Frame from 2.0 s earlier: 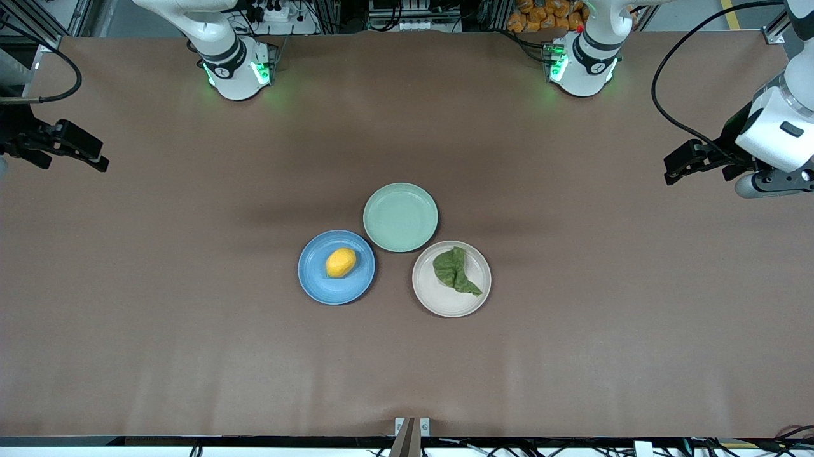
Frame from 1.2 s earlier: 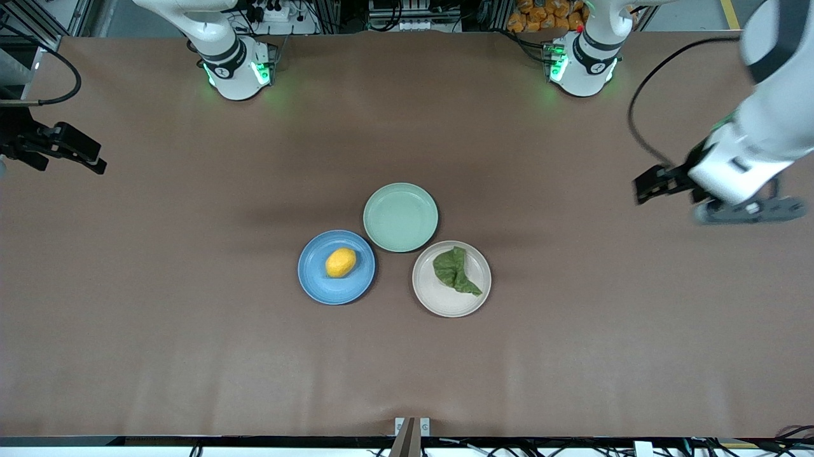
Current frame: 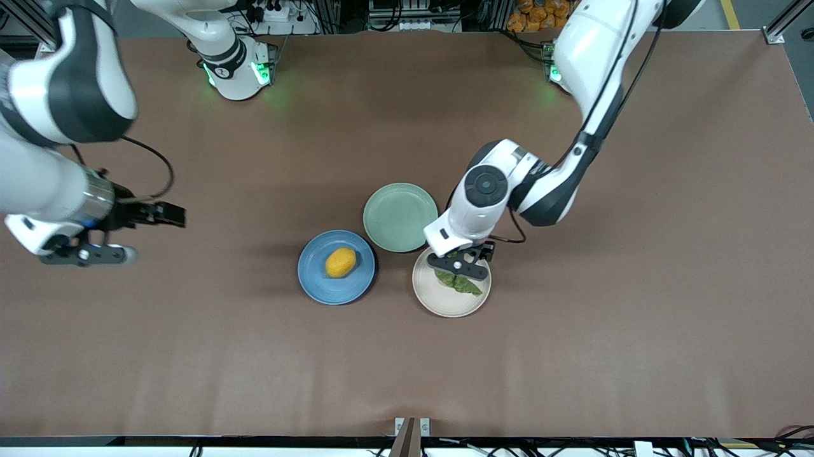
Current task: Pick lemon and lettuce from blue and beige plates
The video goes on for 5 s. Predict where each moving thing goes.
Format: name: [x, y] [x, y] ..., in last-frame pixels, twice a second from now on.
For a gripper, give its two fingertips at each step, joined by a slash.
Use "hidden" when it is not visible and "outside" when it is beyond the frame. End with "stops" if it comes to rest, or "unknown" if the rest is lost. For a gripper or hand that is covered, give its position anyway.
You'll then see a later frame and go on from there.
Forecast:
yellow lemon: [341, 263] [341, 263] [341, 263] [341, 263] [341, 263] [341, 263] [321, 268] [298, 274] [275, 281] [241, 284] [204, 287]
green lettuce leaf: [455, 270] [455, 270] [455, 270] [455, 270] [455, 270] [455, 274] [488, 275] [525, 277] [563, 278] [566, 273] [560, 266]
robot's left gripper: [438, 248]/[473, 258] [435, 249]/[468, 257] [440, 252]/[471, 260] [442, 257]/[467, 260] [446, 258]/[463, 260] [451, 262]/[452, 262] [475, 255]/[476, 255] [543, 256]/[544, 256] [565, 268]/[568, 267] [557, 279]/[581, 273] [571, 276]/[613, 265]
robot's right gripper: [135, 222]/[181, 222] [182, 237]/[225, 241] [244, 252]/[282, 263] [280, 264]/[309, 284] [306, 266]/[330, 289] [338, 251]/[360, 274] [341, 255]/[358, 272] [335, 260]/[351, 276] [280, 266]/[300, 280] [223, 272]/[248, 282] [194, 279]/[219, 283]

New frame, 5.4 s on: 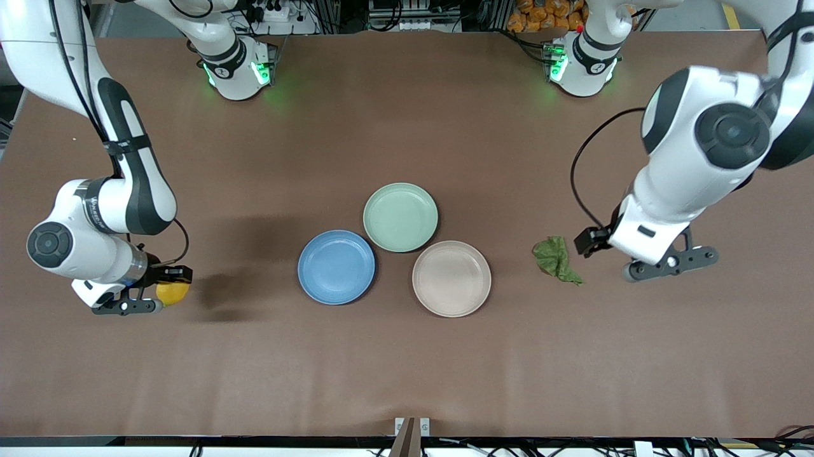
yellow lemon: [172, 289] [180, 288] [189, 287] stops
robot's left gripper: [587, 253]/[633, 243] [624, 230]/[676, 225] [637, 206]/[689, 201] [633, 184]/[684, 181] stops
robot's right gripper: [163, 281]/[187, 280] [175, 279]/[199, 275] [169, 280]/[202, 273] [156, 266]/[191, 260] [156, 230]/[192, 223] [124, 222]/[165, 215] [55, 206]/[106, 202] [22, 178]/[79, 172] [17, 166]/[73, 163] [20, 161]/[75, 160] [20, 157]/[75, 156]

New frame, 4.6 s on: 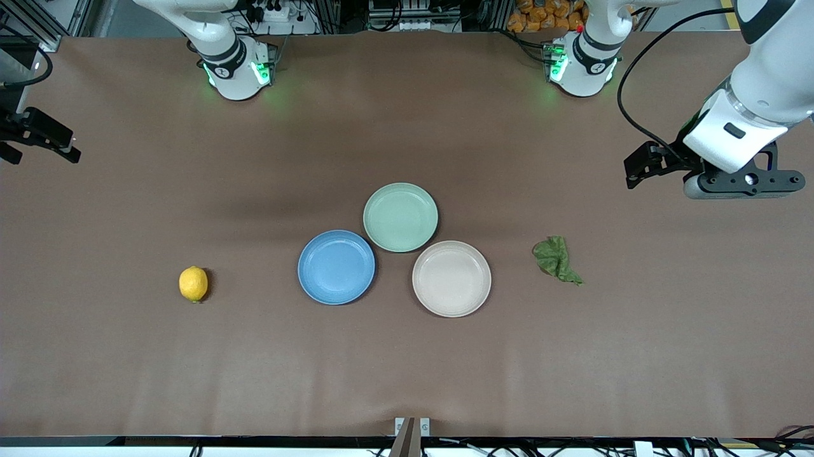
robot's left gripper: [631, 185]/[683, 184] [632, 186]/[684, 185] [633, 186]/[685, 185] [634, 186]/[685, 185] [635, 187]/[687, 185] [641, 187]/[693, 185] [641, 187]/[693, 185] [642, 187]/[694, 185] [650, 189]/[702, 186] stops
robot's right gripper: [22, 160]/[76, 158] [20, 156]/[74, 155] [10, 155]/[67, 154] [5, 161]/[62, 160] [3, 162]/[61, 162] [12, 163]/[69, 162] stops

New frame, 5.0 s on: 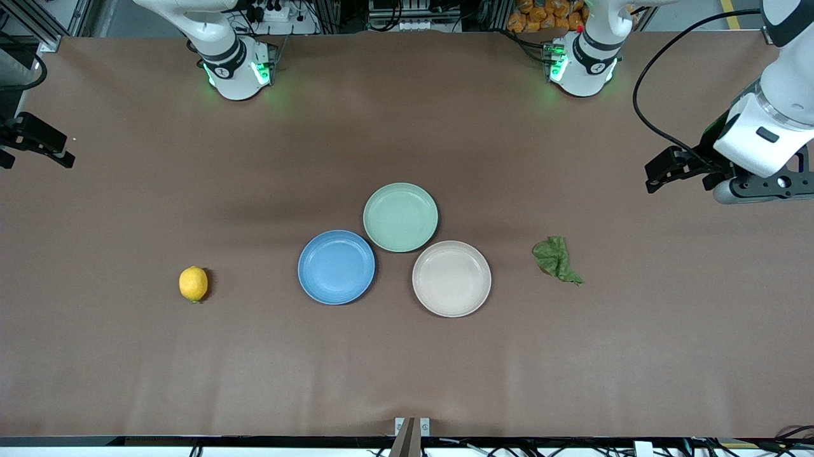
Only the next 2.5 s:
robot's left gripper: [651, 189]/[703, 186] [668, 181]/[719, 176] [668, 180]/[720, 174] [657, 183]/[708, 178] [651, 192]/[701, 188] [645, 192]/[696, 189]

